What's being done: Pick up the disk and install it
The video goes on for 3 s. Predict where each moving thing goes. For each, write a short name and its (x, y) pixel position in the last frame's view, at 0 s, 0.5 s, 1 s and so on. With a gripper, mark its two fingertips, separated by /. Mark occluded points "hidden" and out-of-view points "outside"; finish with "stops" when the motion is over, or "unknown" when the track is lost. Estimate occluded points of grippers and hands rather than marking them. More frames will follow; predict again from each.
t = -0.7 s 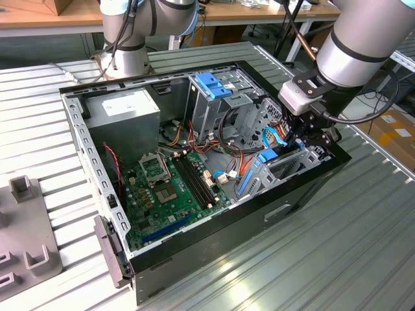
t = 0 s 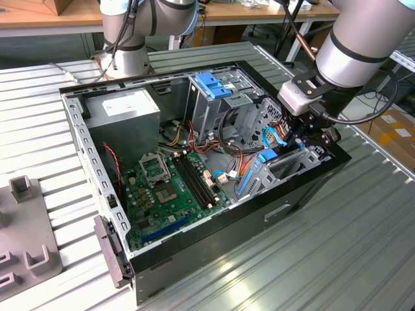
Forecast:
gripper: (289, 140)/(291, 143) (287, 138)/(294, 146) (289, 135)/(296, 142) (293, 128)/(300, 136) (294, 126)/(301, 135) (294, 127)/(301, 135) (289, 129)/(296, 137)

